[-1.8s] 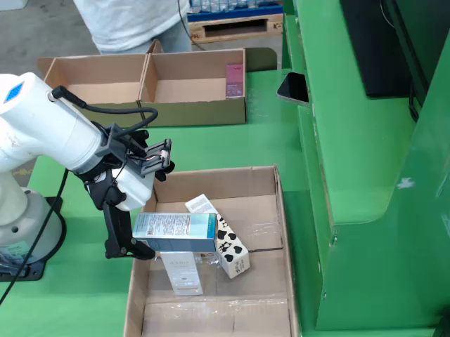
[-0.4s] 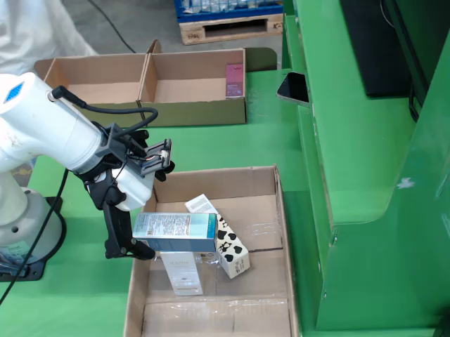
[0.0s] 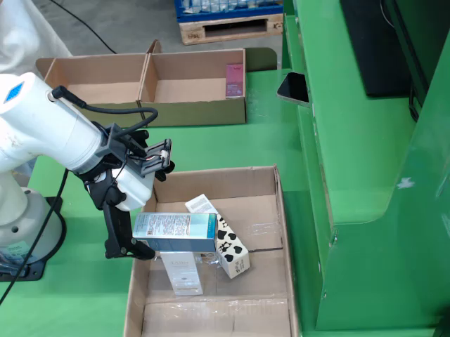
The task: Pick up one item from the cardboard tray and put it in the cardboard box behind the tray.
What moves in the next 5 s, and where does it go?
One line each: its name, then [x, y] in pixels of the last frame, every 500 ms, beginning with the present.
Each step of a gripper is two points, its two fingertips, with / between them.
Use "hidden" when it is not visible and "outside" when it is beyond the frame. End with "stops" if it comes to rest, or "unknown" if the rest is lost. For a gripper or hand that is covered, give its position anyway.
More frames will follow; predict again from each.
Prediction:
blue and teal carton: [174, 232] [174, 232] [174, 232] [174, 232] [174, 232] [174, 232] [174, 232] [174, 232] [174, 232] [175, 225] [176, 221]
robot's right gripper: [161, 177]/[155, 243] [161, 177]/[155, 243] [161, 177]/[155, 243] [161, 177]/[155, 243] [162, 177]/[156, 244] [166, 183]/[159, 251] [170, 184]/[163, 252] [170, 185]/[164, 252] [175, 198]/[170, 246] [177, 210]/[175, 237] [177, 210]/[175, 236]

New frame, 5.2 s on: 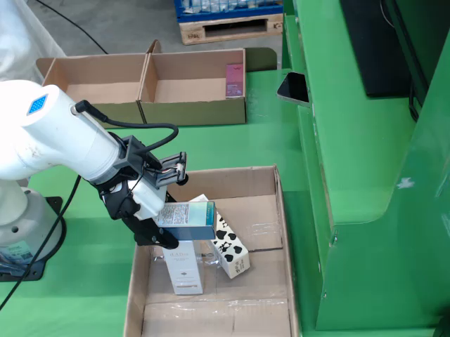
blue and teal carton: [176, 221] [176, 222] [181, 223] [188, 226] [200, 229] [210, 175] [198, 122] [191, 107] [184, 92] [185, 67] [188, 28]
white d'Alba carton: [182, 258] [182, 258] [185, 258] [189, 258] [196, 258] [180, 258] stops
robot's right gripper: [177, 210]/[175, 236] [177, 210]/[175, 237] [177, 216]/[174, 243] [178, 224]/[174, 250] [198, 220]/[194, 246] [216, 164]/[213, 191] [198, 100]/[194, 129] [193, 89]/[188, 119] [193, 89]/[188, 118] [196, 60]/[198, 86] [195, 21]/[204, 42]

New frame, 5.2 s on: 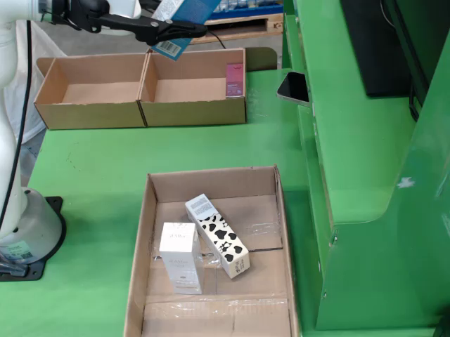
robot's right gripper: [190, 10]/[202, 29] outside outside outside outside outside outside outside outside stops

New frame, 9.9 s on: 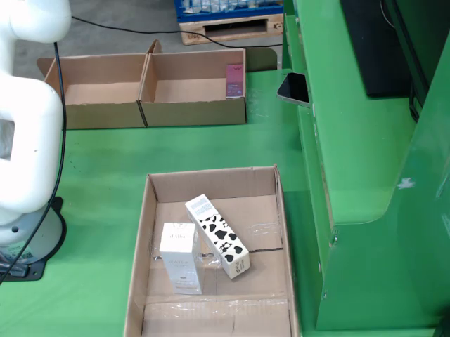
blue and teal carton: hidden hidden hidden [146, 1] hidden hidden [108, 3] [101, 11] stops
robot's right gripper: outside outside outside outside outside outside [103, 5]/outside [95, 18]/[106, 5] stops

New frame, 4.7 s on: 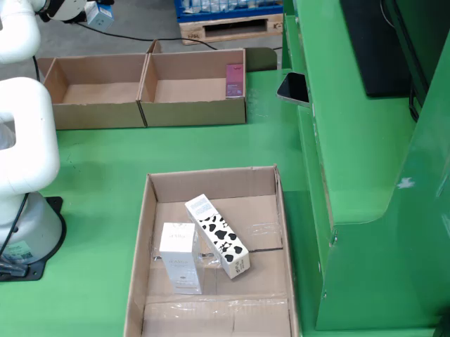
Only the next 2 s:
blue and teal carton: [101, 11] [101, 11] [104, 9] [105, 6] [105, 4]
robot's right gripper: [95, 18]/[106, 5] [95, 18]/[106, 5] [102, 19]/[109, 1] stops

